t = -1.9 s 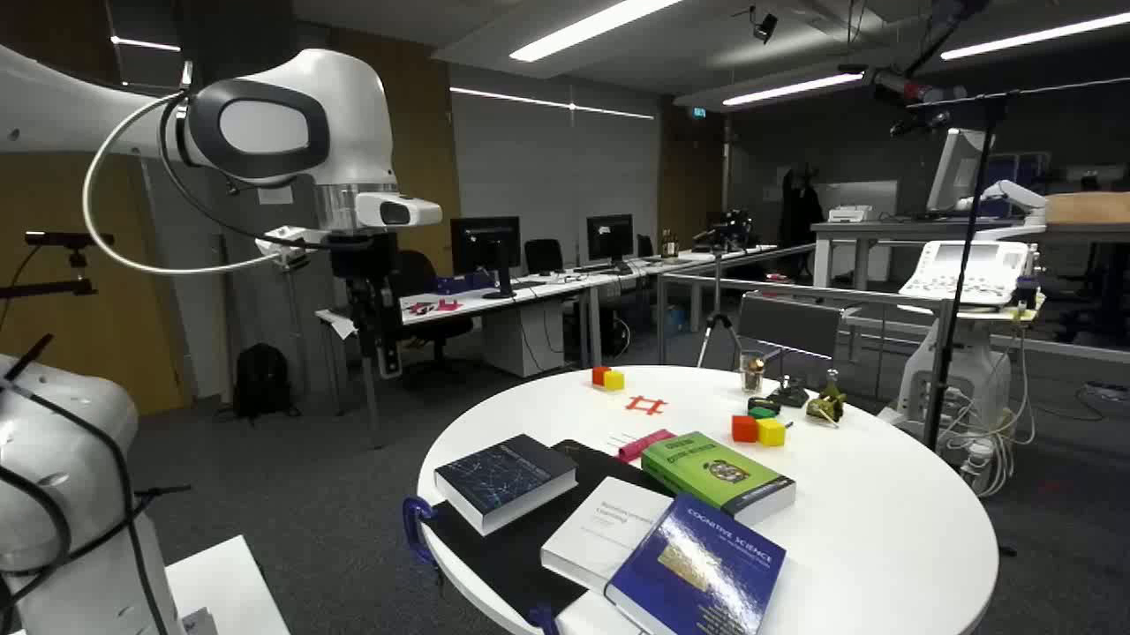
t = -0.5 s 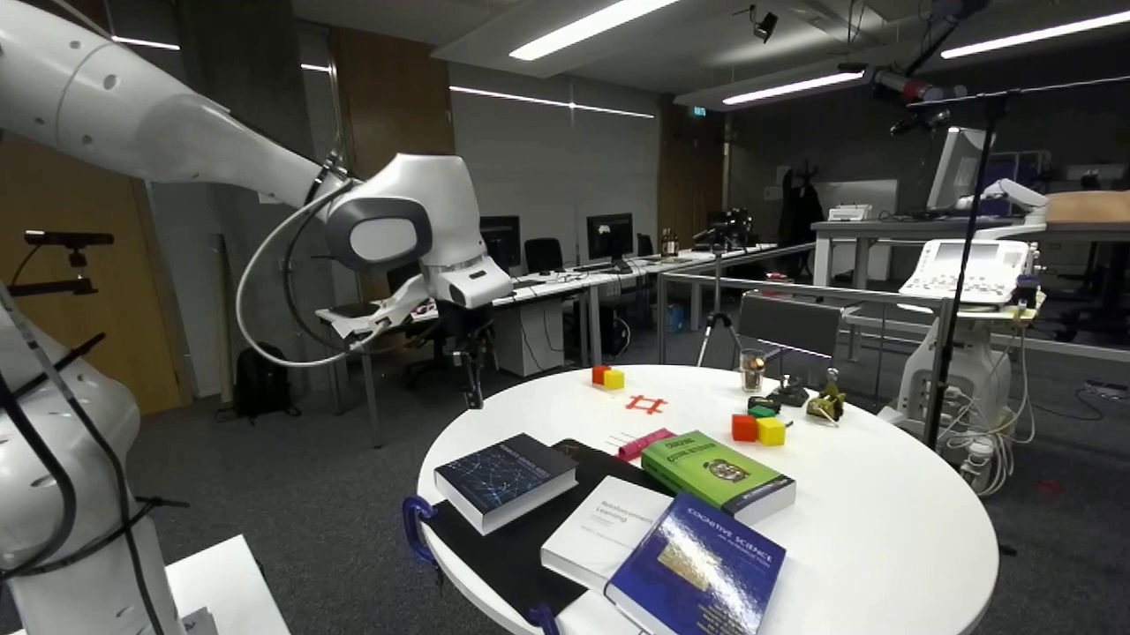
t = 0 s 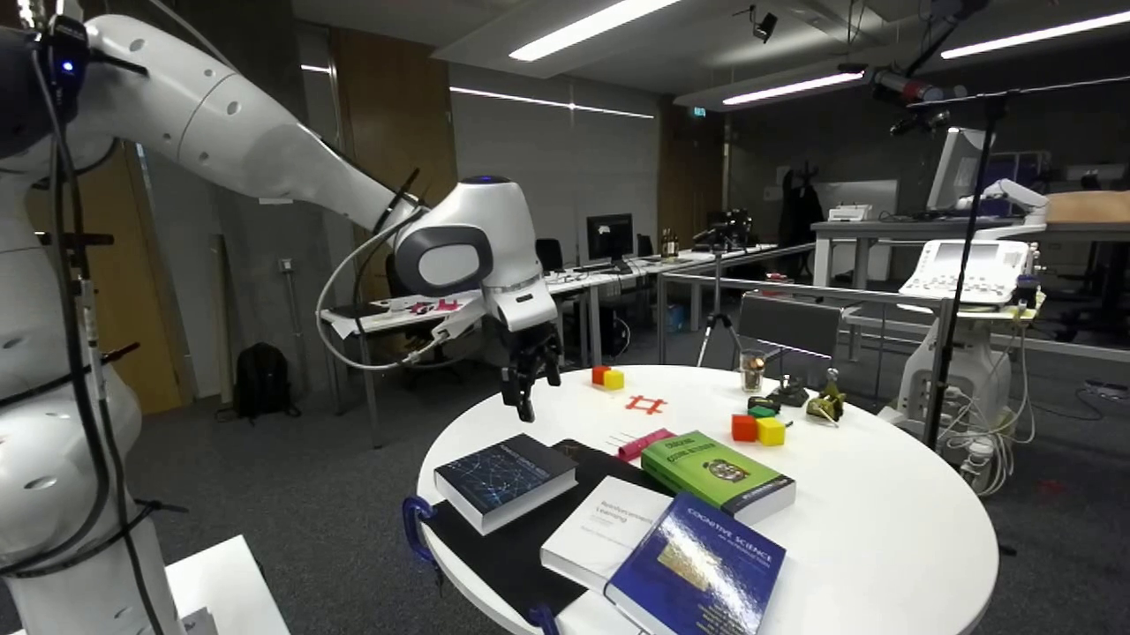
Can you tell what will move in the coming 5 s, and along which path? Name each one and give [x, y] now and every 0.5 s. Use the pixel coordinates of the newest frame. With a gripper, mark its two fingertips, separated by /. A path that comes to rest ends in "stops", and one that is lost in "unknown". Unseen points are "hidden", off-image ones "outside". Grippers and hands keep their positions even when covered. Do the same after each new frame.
gripper: [531, 420]/[555, 387] [597, 421]/[625, 388] [662, 436]/[689, 401] [713, 476]/[741, 436] [765, 583]/[797, 534] outside/[819, 590] outside/[810, 592] outside/[753, 596] outside/[746, 588] [754, 618]/[770, 571] [780, 623]/[793, 575]

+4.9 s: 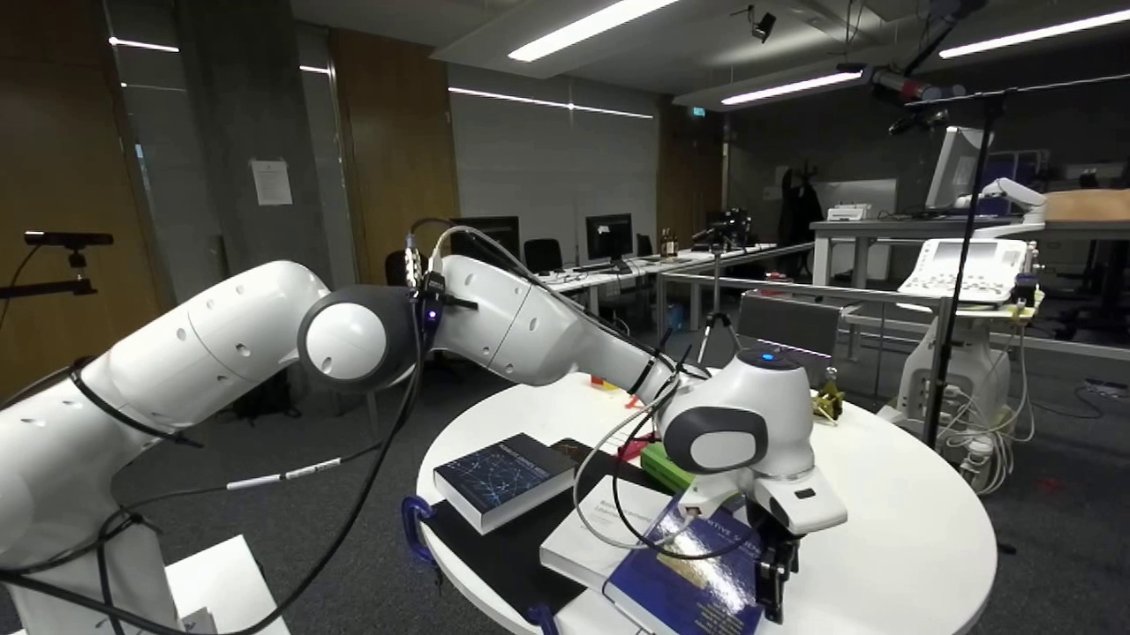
blue hardcover book: [697, 571] [697, 571] [697, 571] [697, 571] [694, 570] [688, 567] [675, 561] [661, 554] [646, 546] stops
white book: [611, 534] [611, 534] [611, 534] [611, 534] [610, 533] [606, 530] [598, 525] [590, 520] [582, 514] stops
gripper: [778, 621]/[792, 574] outside/[800, 587] outside/[802, 597] outside/[785, 615] outside/[774, 622] outside/[768, 618] [728, 633]/[743, 598] [700, 593]/[714, 563] [686, 569]/[701, 541] [716, 582]/[723, 548] [737, 600]/[744, 559]

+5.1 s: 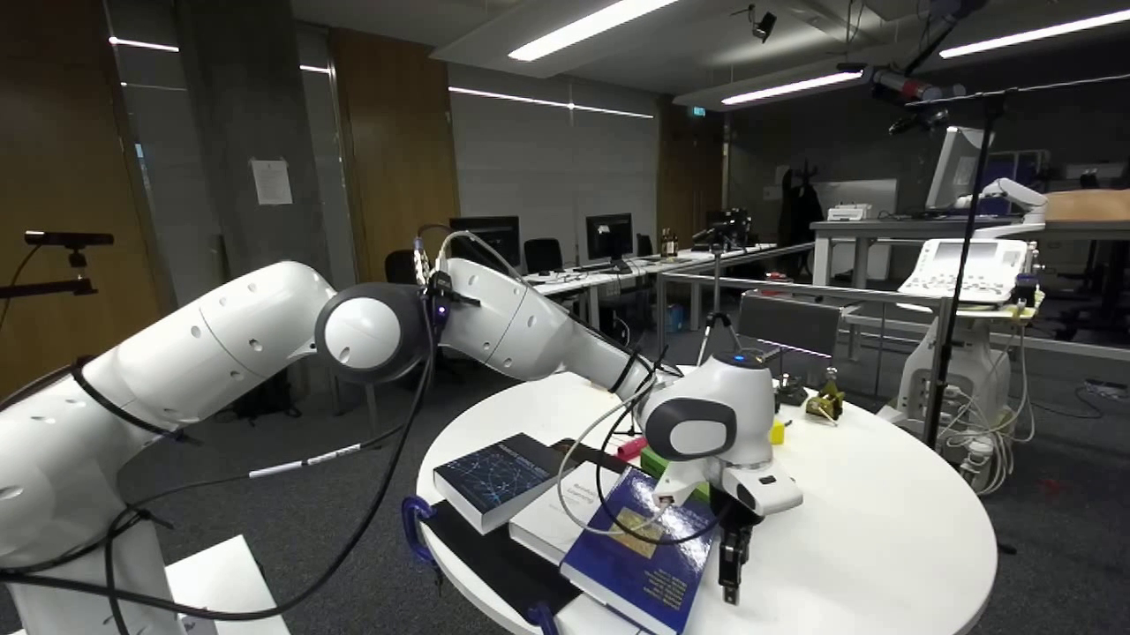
blue hardcover book: [644, 545] [644, 545] [643, 545] [630, 544] [618, 542] [607, 541] [598, 540] stops
gripper: [735, 603]/[743, 561] [722, 611]/[731, 570] [707, 617]/[717, 576] [701, 612]/[713, 573] [683, 596]/[698, 560] [664, 586]/[683, 554] [647, 579]/[671, 553] [642, 579]/[667, 554] [648, 589]/[668, 561] [661, 618]/[675, 580] [648, 627]/[672, 585]

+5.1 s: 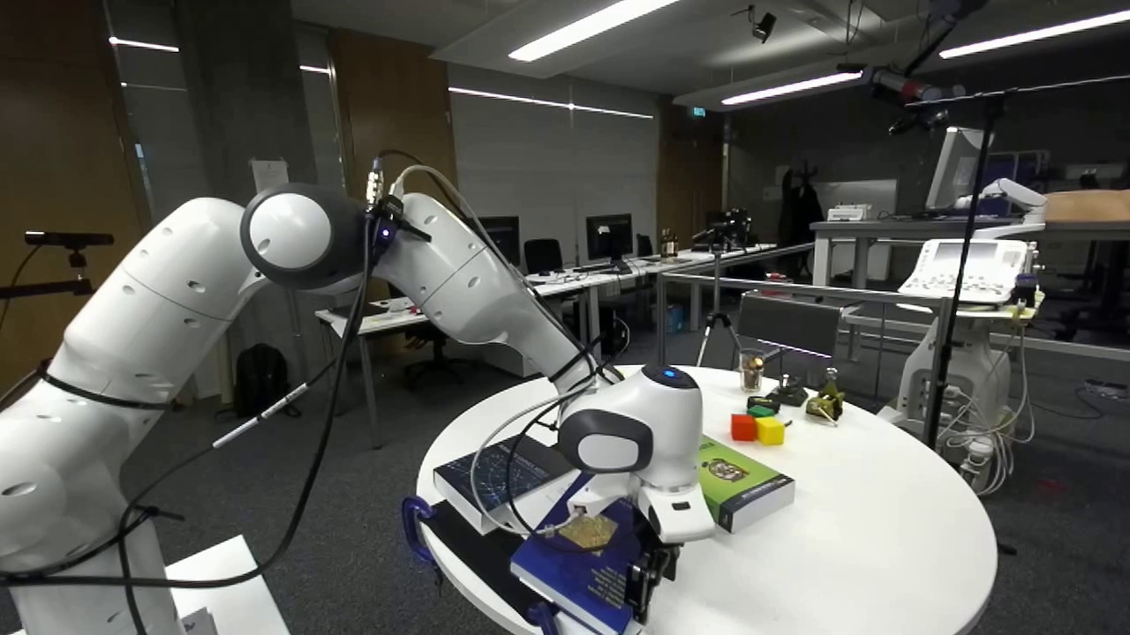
blue hardcover book: [593, 540] [593, 540] [593, 540] [593, 540] [593, 540] [592, 539] [588, 534] [582, 527] stops
gripper: [644, 623]/[669, 581] [632, 615]/[659, 573] [634, 629]/[659, 584] outside/[652, 597] outside/[650, 601] outside/[649, 597] [611, 624]/[637, 580] [589, 605]/[616, 565] [593, 594]/[620, 554] [615, 566]/[650, 529] [627, 511]/[680, 491]

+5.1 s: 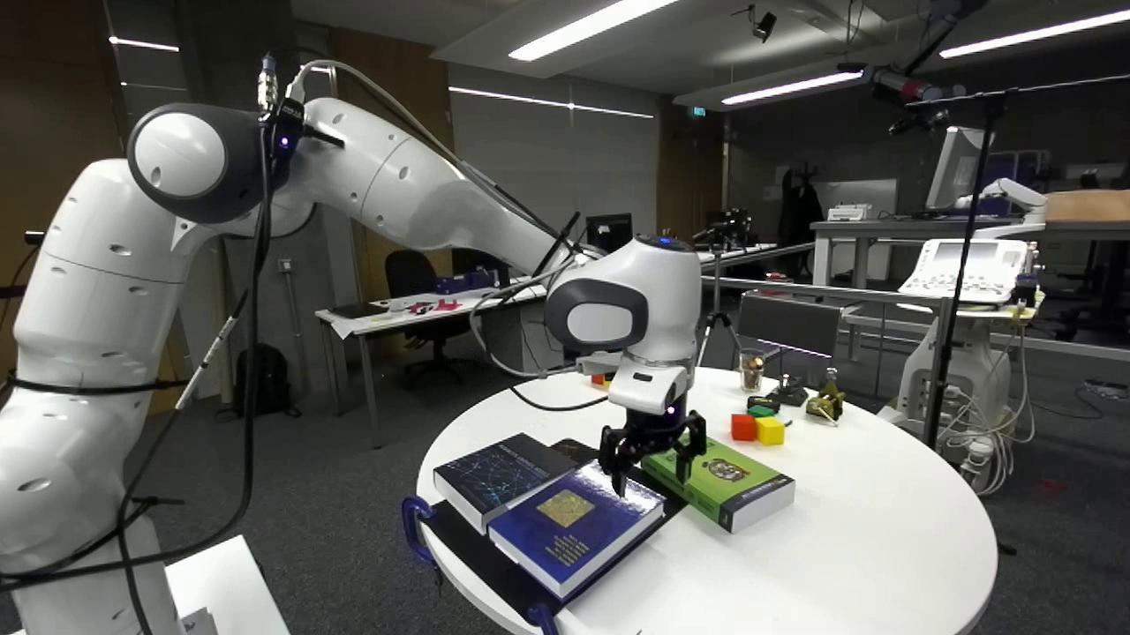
gripper: [625, 498]/[681, 484] [609, 460]/[671, 467] [623, 473]/[686, 492] [622, 477]/[685, 496] [621, 485]/[683, 511] [623, 493]/[677, 534] [632, 502]/[678, 552] [623, 516]/[664, 569] [600, 519]/[633, 575] [595, 515]/[626, 572] [592, 522]/[622, 579]

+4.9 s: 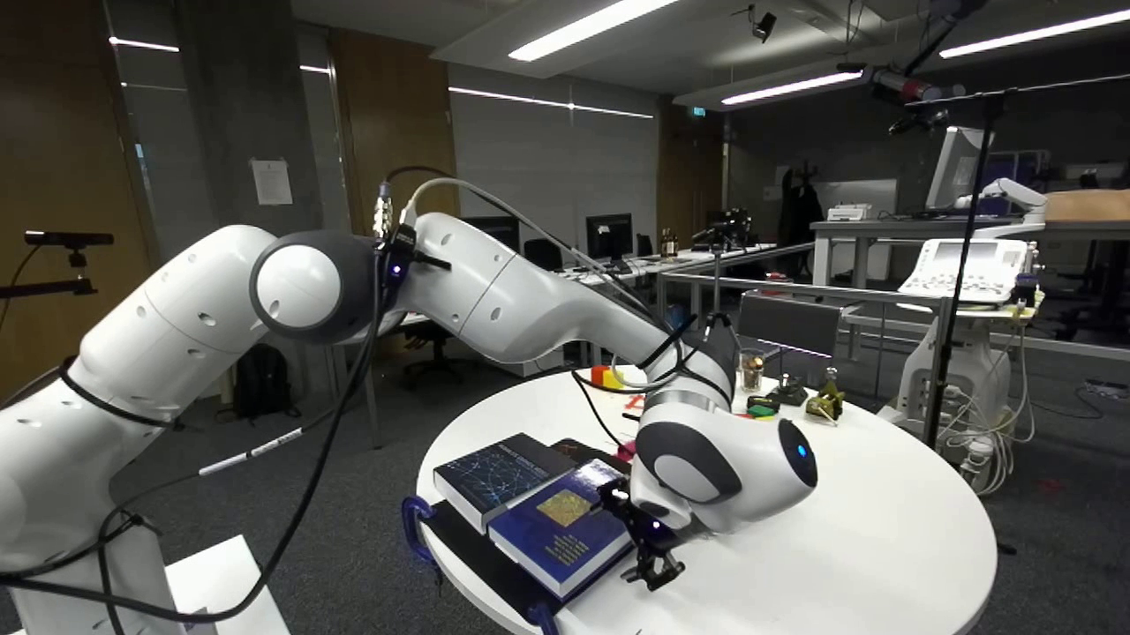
gripper: [593, 520]/[624, 577] [582, 511]/[607, 568] [590, 506]/[613, 563] [588, 508]/[607, 565] [590, 515]/[608, 572] [588, 526]/[605, 583] [585, 516]/[598, 572] stops

